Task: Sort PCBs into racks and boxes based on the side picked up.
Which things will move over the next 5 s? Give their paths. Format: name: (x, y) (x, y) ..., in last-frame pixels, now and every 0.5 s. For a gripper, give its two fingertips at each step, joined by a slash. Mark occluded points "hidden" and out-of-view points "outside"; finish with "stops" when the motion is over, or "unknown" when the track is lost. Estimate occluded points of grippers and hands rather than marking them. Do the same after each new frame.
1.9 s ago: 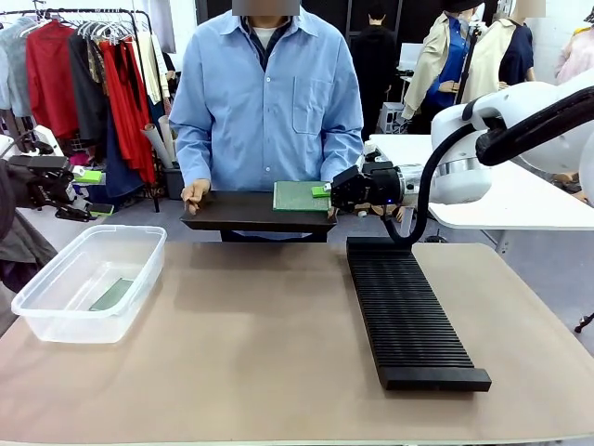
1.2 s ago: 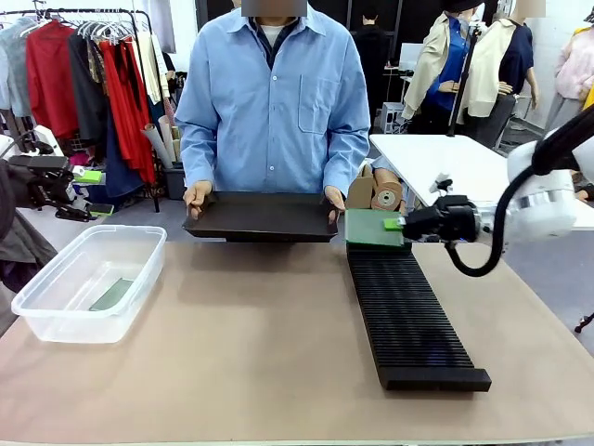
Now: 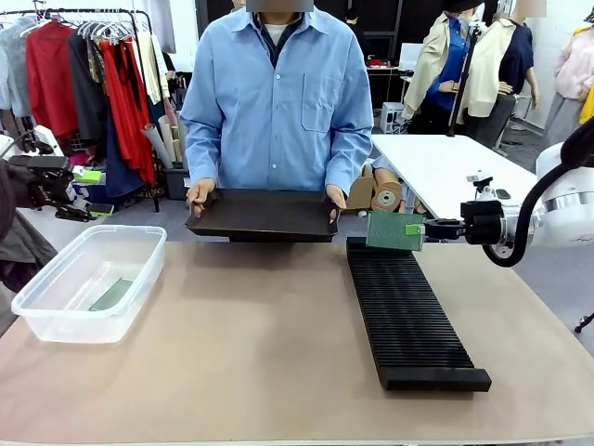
green circuit board: (395, 230) (394, 245) (393, 257) (393, 260) (394, 260) (392, 262) (391, 263) stops
robot's right gripper: (405, 229)/(405, 229) (403, 242)/(403, 242) (401, 256)/(401, 256) (402, 258)/(402, 259) (402, 258)/(402, 259) (401, 260)/(401, 261) (400, 260)/(400, 260) (397, 261)/(397, 262) stops

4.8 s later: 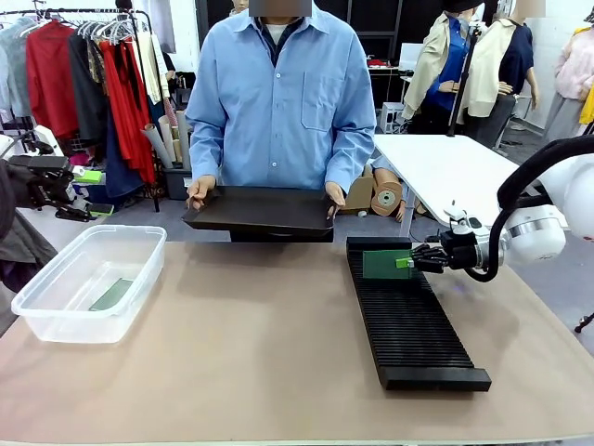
robot's right gripper: (395, 263)/(395, 263) (396, 264)/(397, 265) (400, 258)/(405, 264) (403, 253)/(412, 261) (403, 254)/(412, 263) (403, 254)/(412, 263) (403, 255)/(412, 263) (418, 234)/(427, 242) (434, 224)/(450, 226) (431, 230)/(447, 214) (438, 225)/(456, 195)

